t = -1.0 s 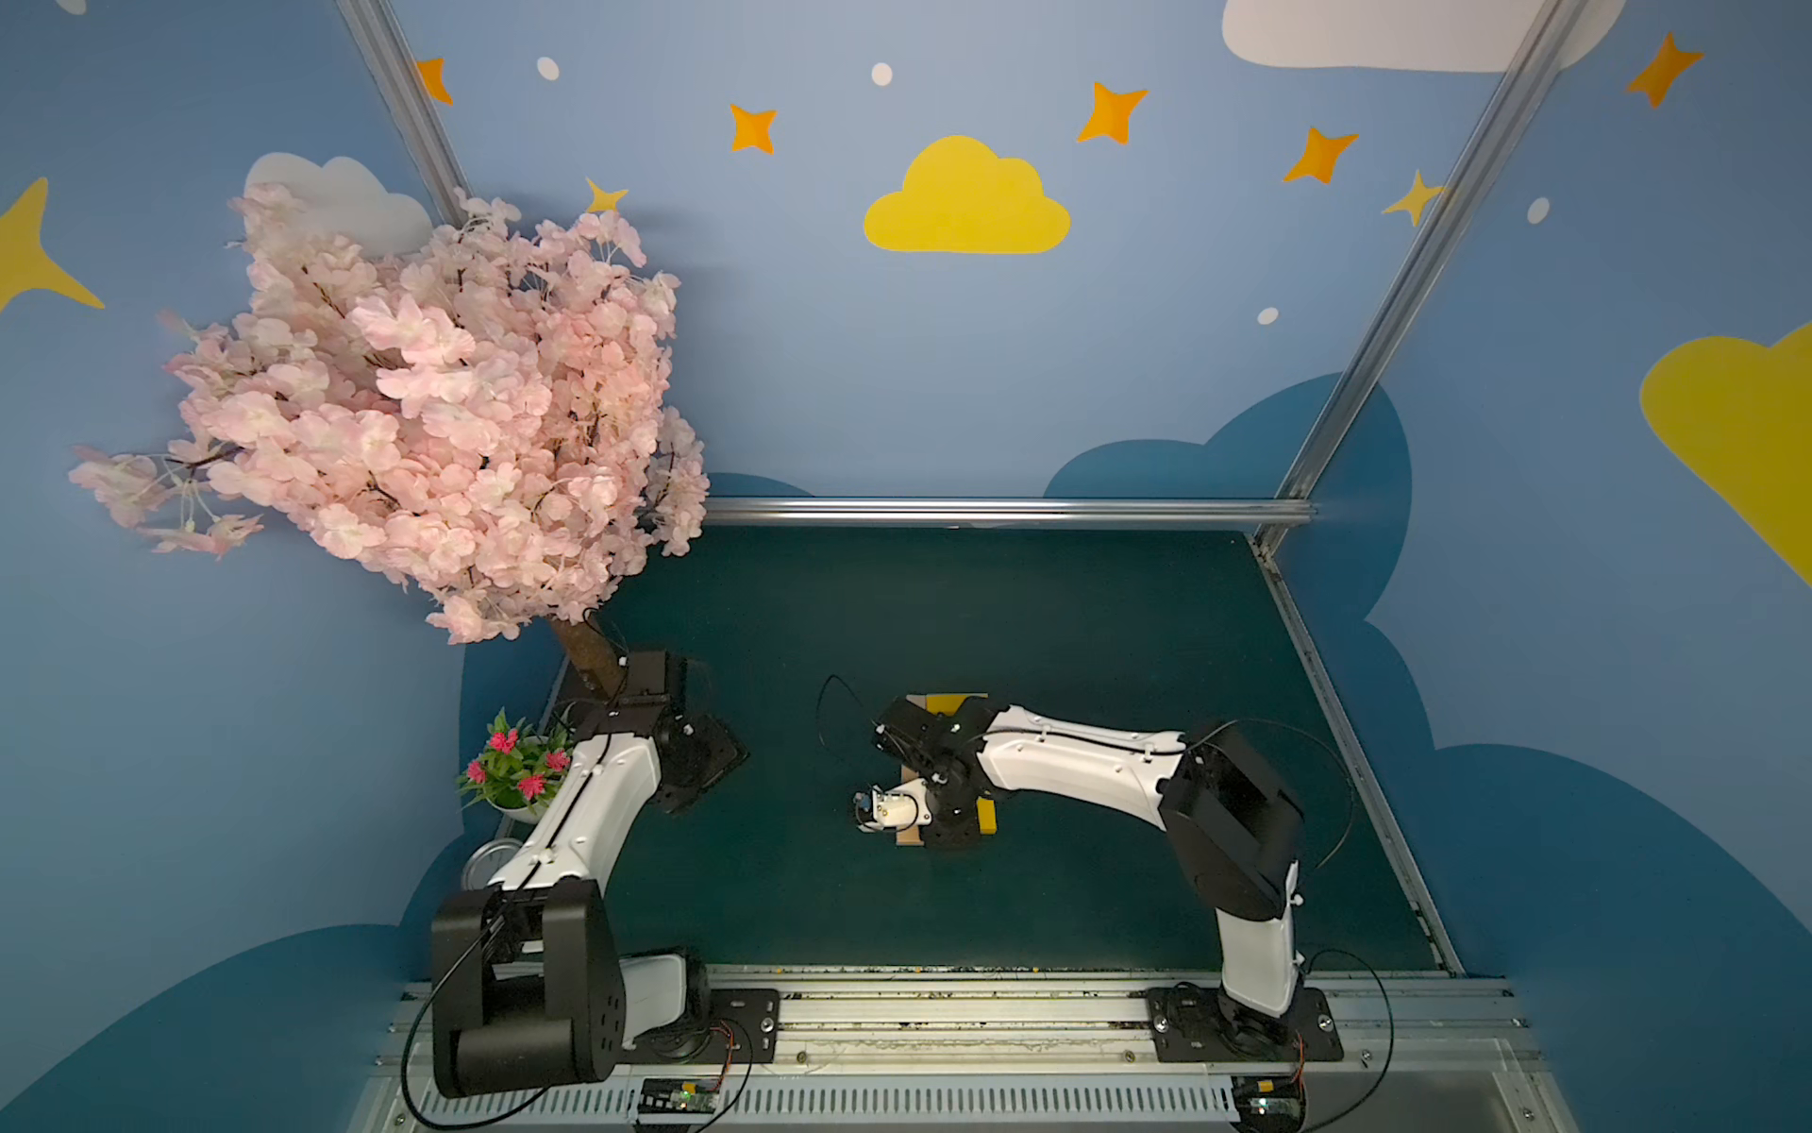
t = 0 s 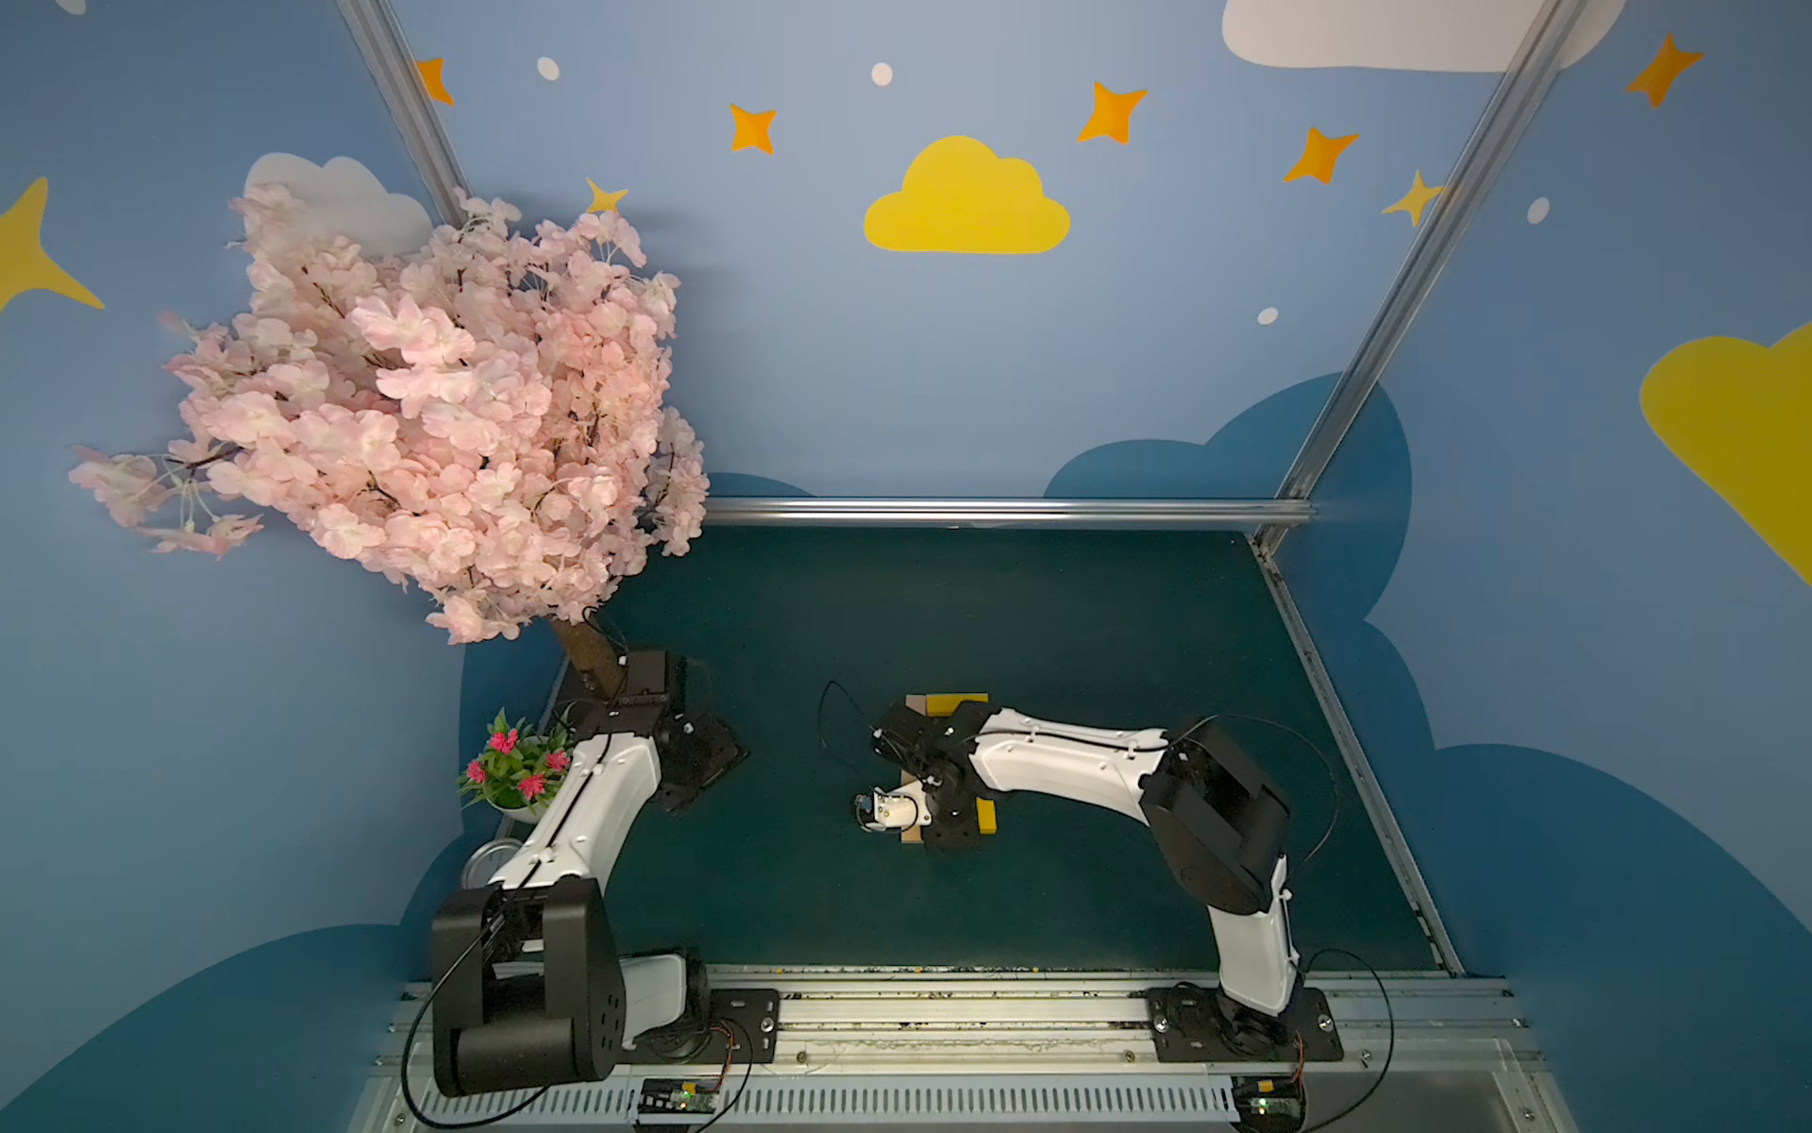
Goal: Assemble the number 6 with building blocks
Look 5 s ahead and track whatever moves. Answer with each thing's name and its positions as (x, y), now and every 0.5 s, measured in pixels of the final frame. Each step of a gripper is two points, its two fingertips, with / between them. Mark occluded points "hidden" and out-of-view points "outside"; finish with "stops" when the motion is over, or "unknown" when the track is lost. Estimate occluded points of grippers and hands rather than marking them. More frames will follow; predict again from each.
left gripper: (745, 753)/(725, 773) (745, 752)/(725, 772) (745, 751)/(725, 770) (739, 717)/(721, 738) (737, 634)/(725, 659) (741, 614)/(746, 647) (741, 756)/(744, 784) (751, 740)/(753, 768) (761, 723)/(762, 752) (769, 713)/(769, 742) (775, 711)/(775, 742)
right gripper: (948, 841)/(948, 813) (948, 841)/(948, 811) (948, 844)/(948, 807) (948, 797)/(953, 765) (1001, 685)/(1014, 660) (1161, 675)/(1161, 638) (1151, 765)/(1151, 732) (1147, 754)/(1147, 723) (1143, 743)/(1143, 714) (1142, 734)/(1142, 705) (1143, 727)/(1143, 696)

